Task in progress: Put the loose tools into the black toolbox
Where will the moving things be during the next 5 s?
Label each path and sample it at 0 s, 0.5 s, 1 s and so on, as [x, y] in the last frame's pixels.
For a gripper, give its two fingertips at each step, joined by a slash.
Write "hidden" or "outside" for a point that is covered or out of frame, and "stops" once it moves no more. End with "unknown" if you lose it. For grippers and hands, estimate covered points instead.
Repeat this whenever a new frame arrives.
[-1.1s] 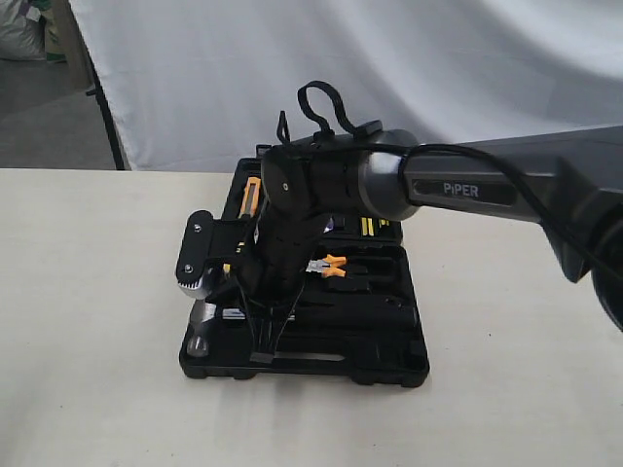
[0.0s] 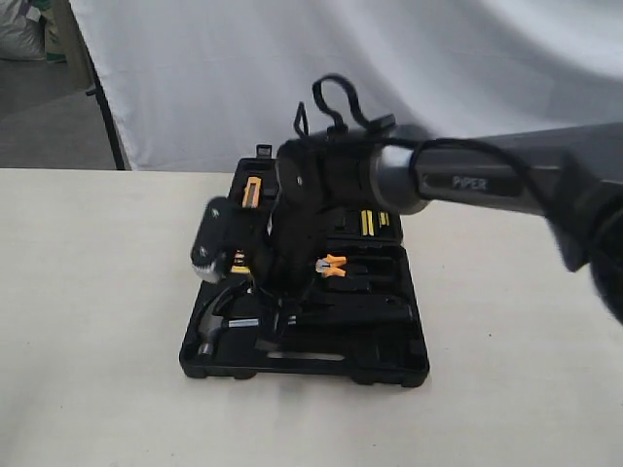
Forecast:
robot's right gripper: [266, 303]/[266, 303] [271, 274]/[271, 274] [265, 260]/[265, 260] [309, 208]/[309, 208] [425, 215]/[425, 215] [515, 248]/[515, 248] [601, 381]/[601, 381] outside outside stops

